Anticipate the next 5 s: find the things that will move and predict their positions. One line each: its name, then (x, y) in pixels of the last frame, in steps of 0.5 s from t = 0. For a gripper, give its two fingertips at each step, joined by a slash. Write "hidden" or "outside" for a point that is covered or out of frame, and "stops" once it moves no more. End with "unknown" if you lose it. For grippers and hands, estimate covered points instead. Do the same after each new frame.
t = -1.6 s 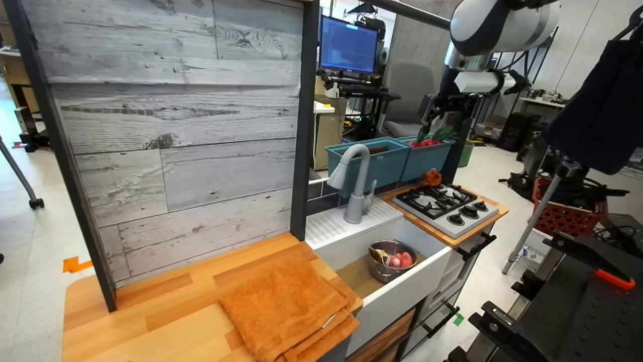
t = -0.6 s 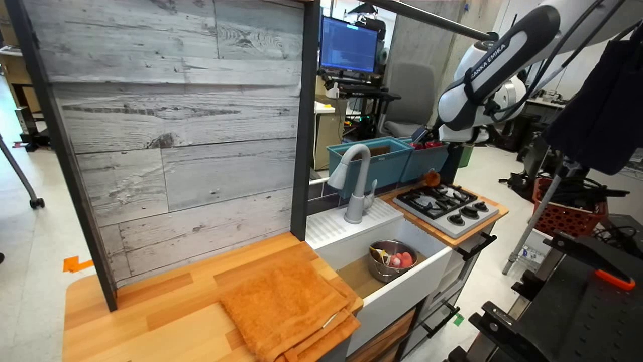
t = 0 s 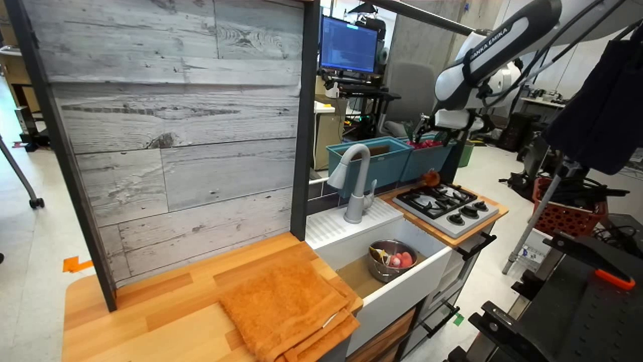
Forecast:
gripper: (444, 145)/(418, 143) (453, 120)/(427, 118) (490, 135)/(463, 141) (482, 153)/(455, 159) (460, 162)/(434, 165) (463, 166)/(437, 170) (460, 173)/(433, 175) (448, 173)/(434, 173) (446, 175)/(446, 175) (430, 170)/(430, 170) (450, 152)/(435, 152)

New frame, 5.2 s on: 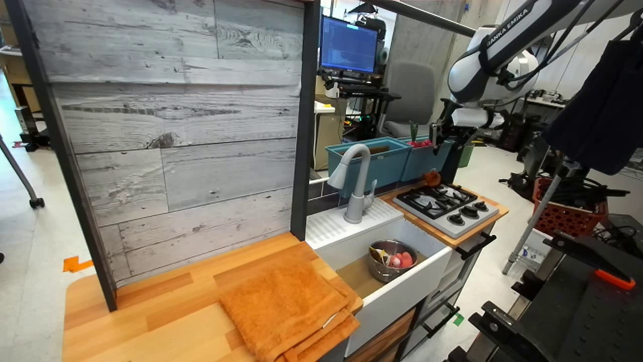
gripper: (452, 154)/(436, 154) (455, 156)/(429, 155) (462, 161)/(435, 160) (462, 160)/(435, 160) (456, 156)/(429, 154) (470, 166)/(443, 166) (473, 192)/(447, 193) (444, 178)/(421, 179) (436, 173)/(415, 173) (444, 179)/(424, 179) (436, 184)/(428, 184)

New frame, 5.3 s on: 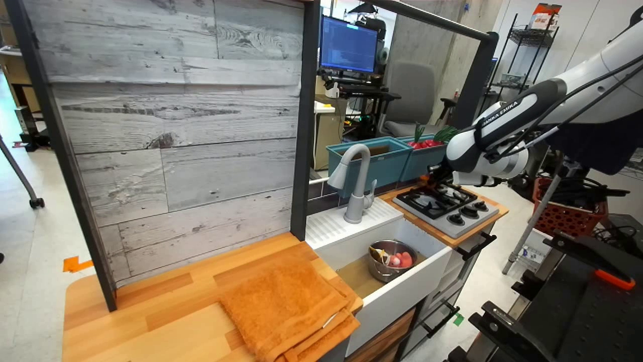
orange-brown plush toy: (428, 179) (419, 177) (410, 188) (405, 209) (400, 222) (395, 236) (391, 247) stops
gripper: (433, 184)/(430, 184) (423, 182)/(421, 183) (414, 195)/(412, 196) (408, 218)/(407, 218) (397, 223)/(394, 224) (419, 218)/(403, 224) (433, 209)/(411, 219) (445, 185)/(425, 197) (468, 141)/(451, 152) (469, 157)/(452, 169) (378, 227)/(350, 239)

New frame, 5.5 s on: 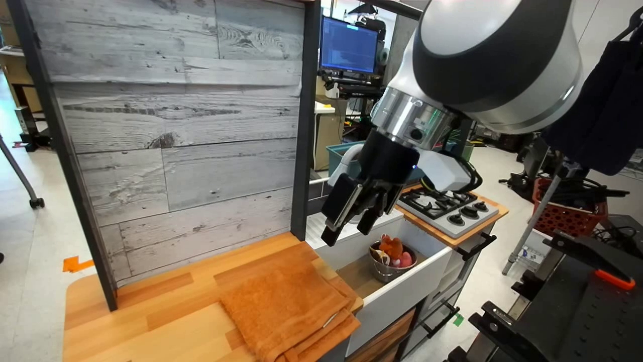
orange towel: (289, 311) (289, 311) (289, 311) (289, 311) (287, 316) (234, 333) (216, 316) (246, 293) hidden hidden (311, 309)
gripper: (360, 232)/(327, 242) (362, 231)/(331, 248) (315, 246)/(279, 275) (308, 283)/(272, 315) (325, 291)/(290, 322) (283, 326)/outside (231, 326)/outside (300, 265)/(263, 283) (232, 323)/outside (249, 334)/outside (339, 289)/(307, 320)

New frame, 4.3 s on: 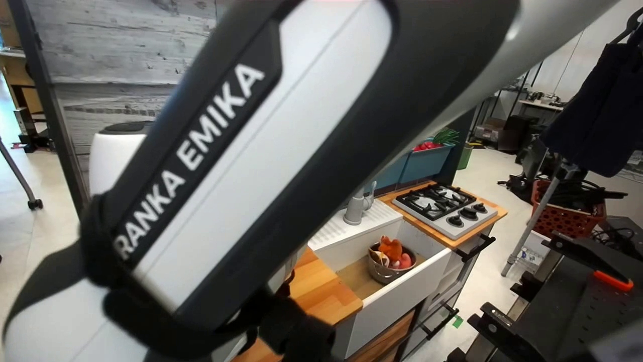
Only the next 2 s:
gripper: (205, 360)/outside (312, 298)/(276, 332) (321, 308)/(289, 349) outside (270, 356)/outside

